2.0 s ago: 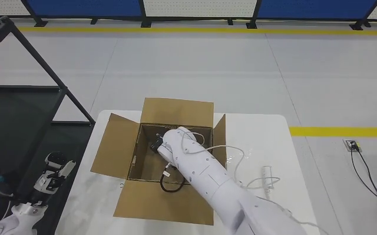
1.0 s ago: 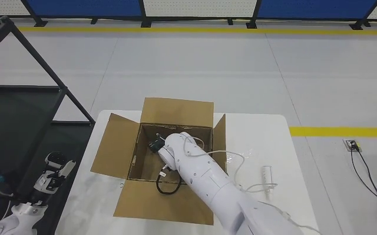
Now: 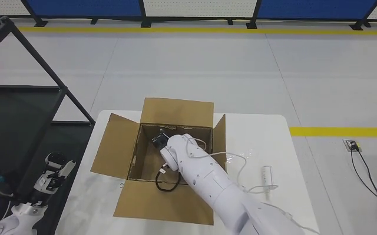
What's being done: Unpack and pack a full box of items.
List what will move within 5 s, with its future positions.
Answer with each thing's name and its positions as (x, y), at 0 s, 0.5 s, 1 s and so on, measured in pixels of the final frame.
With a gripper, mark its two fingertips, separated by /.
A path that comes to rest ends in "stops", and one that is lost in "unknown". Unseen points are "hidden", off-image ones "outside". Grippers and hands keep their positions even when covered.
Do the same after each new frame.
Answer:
white tube: (268, 180) (268, 180) (268, 180) (268, 180) (268, 180) (268, 180) (268, 180) (269, 178) (269, 175) (264, 165) (249, 143)
robot's right gripper: (166, 168)/(187, 152) (151, 169)/(179, 147) (158, 176)/(189, 153) (158, 163)/(195, 143) (169, 158)/(210, 142) (219, 139)/(265, 141) (264, 162)/(301, 174) (257, 176)/(291, 180) (261, 178)/(277, 179) (263, 162)/(271, 163) (241, 142)/(250, 141)

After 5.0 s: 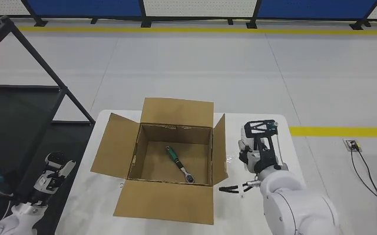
white tube: (249, 143) (226, 138) (224, 137) (218, 138) (204, 140) (190, 141) (175, 138) (173, 140) hidden hidden hidden
robot's right gripper: (241, 142)/(250, 141) (213, 138)/(223, 135) (213, 138)/(223, 135) (213, 138)/(223, 135) (213, 138)/(223, 135) (175, 137)/(184, 132) (168, 136)/(176, 132) (168, 147)/(175, 142) (179, 155)/(185, 151) (183, 157)/(188, 153) (170, 163)/(194, 145)

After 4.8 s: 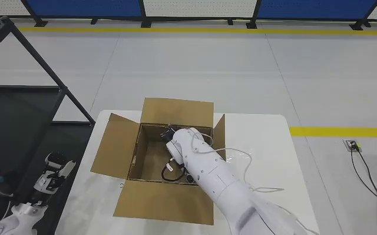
robot's left gripper: (58, 153)/(73, 163) (58, 153)/(73, 163) (58, 153)/(73, 163) (58, 153)/(73, 163) (63, 150)/(84, 158) (84, 146)/(107, 163) (109, 148)/(133, 169) (117, 147)/(141, 166) (121, 143)/(146, 161) (123, 143)/(148, 160) (117, 141)/(142, 159)
robot's right gripper: (177, 162)/(194, 149) (157, 159)/(183, 138) (145, 150)/(180, 128) (143, 149)/(179, 126) (167, 138)/(204, 122) (221, 171)/(243, 156) (192, 200)/(210, 166) (165, 194)/(188, 164) (162, 188)/(187, 164) (162, 188)/(186, 164) (161, 187)/(184, 161)

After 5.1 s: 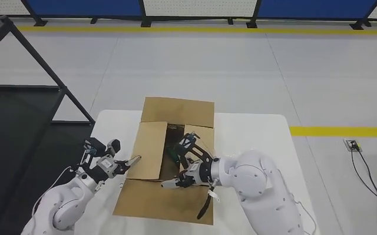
robot's left gripper: (116, 141)/(141, 158) (128, 137)/(153, 159) (131, 137)/(155, 161) (132, 136)/(156, 160) (118, 123)/(142, 149) (76, 136)/(93, 165) (100, 145)/(116, 178) (108, 166)/(121, 201) (113, 181)/(123, 220) (111, 187)/(118, 230) (116, 185)/(122, 227)
robot's right gripper: (162, 188)/(183, 161) (163, 187)/(185, 162) (162, 190)/(184, 165) (161, 189)/(184, 165) (165, 168)/(188, 147) (176, 155)/(197, 141) (194, 107)/(212, 111) (203, 104)/(221, 112) (202, 103)/(212, 110) (202, 104)/(208, 106) (195, 115)/(204, 111)

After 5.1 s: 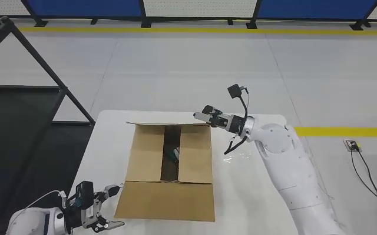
robot's left gripper: (117, 184)/(123, 226) (115, 166)/(129, 203) (112, 145)/(136, 173) (111, 133)/(138, 154) (111, 128)/(140, 146) (116, 126)/(145, 143) (115, 124)/(144, 141) (107, 131)/(135, 144) (111, 131)/(142, 143) (118, 129)/(141, 145) (128, 136)/(121, 145)
robot's right gripper: (195, 116)/(204, 112) (192, 123)/(202, 116) (183, 132)/(198, 129) (186, 120)/(200, 130) (184, 125)/(194, 141) (187, 122)/(194, 140) (190, 126)/(197, 145) (207, 129)/(208, 148) (199, 140)/(204, 153) (197, 141)/(202, 152) (196, 142)/(201, 153)

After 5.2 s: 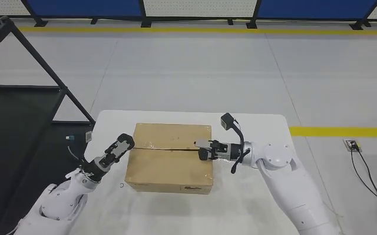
robot's left gripper: (130, 137)/(126, 143) (137, 144)/(125, 125) (139, 145)/(131, 127) stops
robot's right gripper: (195, 143)/(200, 152) (195, 148)/(200, 154) (196, 151)/(200, 152) (210, 156)/(217, 148) (212, 156)/(218, 149) (212, 156)/(218, 149) (222, 153)/(231, 134) (229, 153)/(248, 135) (229, 153)/(248, 135) (237, 147)/(257, 120) (239, 136)/(260, 105)

